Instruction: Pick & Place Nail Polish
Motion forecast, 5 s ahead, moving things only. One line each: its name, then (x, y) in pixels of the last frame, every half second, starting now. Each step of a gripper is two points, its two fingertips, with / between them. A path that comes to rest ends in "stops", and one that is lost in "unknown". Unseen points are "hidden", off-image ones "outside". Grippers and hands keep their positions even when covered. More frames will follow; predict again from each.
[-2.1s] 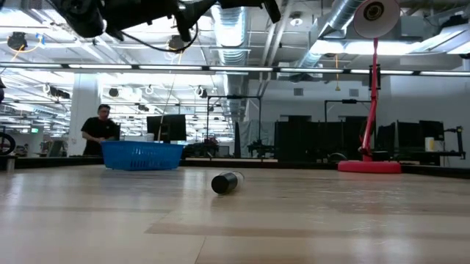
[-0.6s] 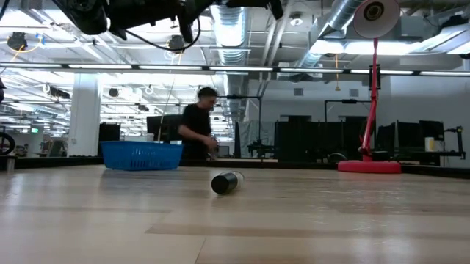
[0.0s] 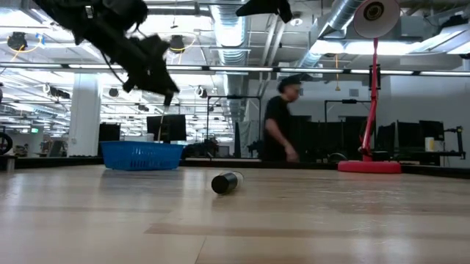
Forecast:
nail polish bottle with black cap: (227, 183) (227, 183) (227, 183) (227, 183) (227, 183) (227, 183) (227, 183) (222, 182) (202, 179) (195, 179) (178, 93)
nail polish bottle with black cap: (167, 103) (165, 136) hidden hidden hidden hidden hidden hidden hidden hidden hidden
robot's left gripper: (174, 95)/(179, 91) (167, 131)/(172, 130) (166, 140)/(174, 139) (176, 116)/(188, 103) (182, 62)/(162, 40) (250, 102)/(245, 90) (246, 143)/(255, 139) (230, 173)/(242, 177) (209, 187)/(215, 199) (207, 192)/(210, 196) (194, 101)/(197, 100)
robot's right gripper: (230, 1)/(238, 15) (234, 7)/(240, 18) (235, 10)/(242, 21) (251, 22)/(261, 37) (292, 54)/(299, 64) (314, 50)/(318, 61) (314, 49)/(319, 58) (313, 48)/(318, 57) (310, 48)/(316, 57) (310, 48)/(316, 57) outside

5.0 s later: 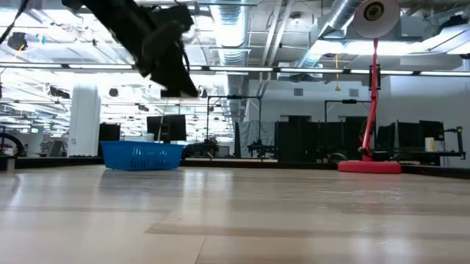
nail polish bottle with black cap: (178, 93) (154, 92) (145, 125) hidden hidden hidden hidden hidden hidden hidden hidden
robot's left gripper: (194, 101)/(197, 100) (166, 92)/(170, 90) (153, 126)/(158, 124) (149, 146)/(154, 145) (155, 137)/(165, 133) (161, 56)/(165, 49) (156, 40)/(156, 40) (134, 31)/(134, 31) (126, 40)/(126, 40) stops
robot's right gripper: outside outside outside outside outside outside (377, 18)/(377, 18) (374, 35)/(374, 35) (370, 57)/(370, 57) (370, 63)/(370, 63) (370, 63)/(370, 63)

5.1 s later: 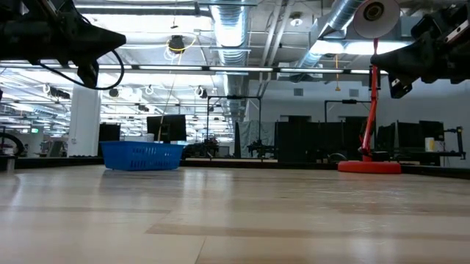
robot's left gripper: (126, 40)/(126, 40) (125, 35)/(125, 35) (100, 40)/(100, 40) (100, 41)/(100, 41) (102, 51)/(102, 51) (103, 61)/(103, 61) (100, 31)/(100, 31) (98, 27)/(98, 27) (102, 30)/(102, 30) stops

